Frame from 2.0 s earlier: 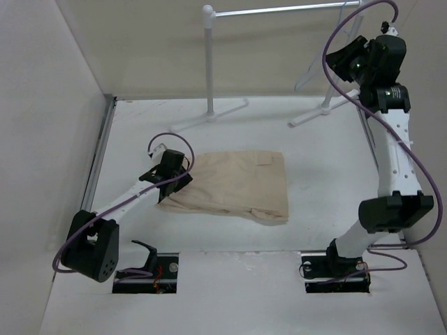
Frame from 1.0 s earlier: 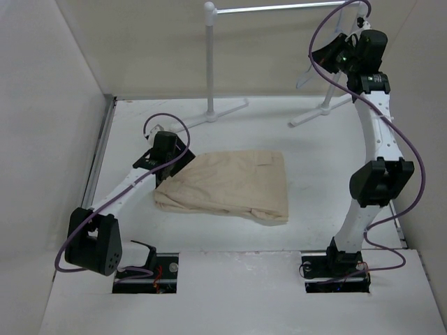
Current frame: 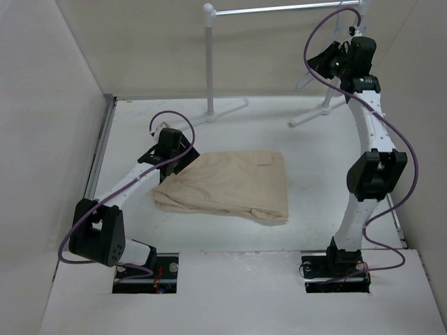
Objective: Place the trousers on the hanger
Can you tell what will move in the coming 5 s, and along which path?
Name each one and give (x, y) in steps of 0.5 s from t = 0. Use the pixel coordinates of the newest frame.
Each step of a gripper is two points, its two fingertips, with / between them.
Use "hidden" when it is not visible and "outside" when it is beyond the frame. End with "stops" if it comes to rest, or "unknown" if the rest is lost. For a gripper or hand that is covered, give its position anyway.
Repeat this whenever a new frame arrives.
beige trousers: (227, 184) (227, 184) (227, 184) (227, 184) (227, 184) (227, 184) (227, 184) (228, 184) (235, 184) (238, 185) (241, 186)
light blue hanger: (327, 52) (327, 50) (312, 90) (296, 130) (297, 145) (284, 167) (292, 186) (287, 185) (269, 180) (245, 184) (232, 181)
robot's left gripper: (186, 163)/(198, 154) (188, 147)/(200, 138) (232, 95)/(244, 90) (286, 125)/(296, 125) (297, 134)/(298, 134) (279, 158)/(281, 158) (284, 181)/(286, 180) (276, 182)/(278, 182) (258, 182)/(260, 181) (224, 186)/(226, 186) (218, 184)/(220, 184)
robot's right gripper: (307, 62)/(307, 62) (306, 53)/(306, 53) (293, 100)/(293, 100) (281, 145)/(281, 145) (281, 157)/(281, 157) (300, 168)/(301, 169) (284, 183)/(290, 187) (281, 189)/(282, 190) (293, 179)/(293, 179) (297, 180)/(297, 180) (299, 176)/(299, 176)

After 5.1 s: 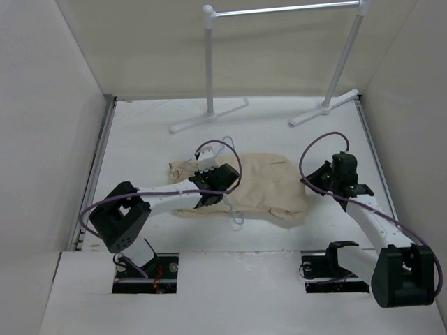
beige trousers: (242, 186) (241, 187) (244, 183) (248, 178) (248, 173) (250, 159) (273, 120) (284, 103) (289, 102) (293, 96) (297, 93)
light blue hanger: (229, 180) (233, 183) (240, 167) (248, 149) (254, 143) (257, 126) (279, 75) (293, 54) (301, 53) (304, 54) (305, 55)
robot's left gripper: (211, 180)/(213, 180) (223, 176)/(225, 176) (236, 166)/(238, 166) (254, 139)/(256, 139) (256, 134)/(259, 134) (238, 115)/(267, 110) (174, 104)/(200, 89) (178, 168)/(202, 157) (180, 173)/(203, 161) (177, 163)/(199, 150) (184, 158)/(207, 146)
robot's right gripper: (302, 179)/(302, 179) (299, 187)/(299, 187) (294, 179)/(303, 188) (253, 174)/(260, 173) (242, 166)/(244, 165) (245, 149)/(245, 149) (260, 85)/(260, 85) (277, 56)/(277, 56) (283, 62)/(285, 64) (288, 58)/(300, 70) (311, 101)/(326, 115)

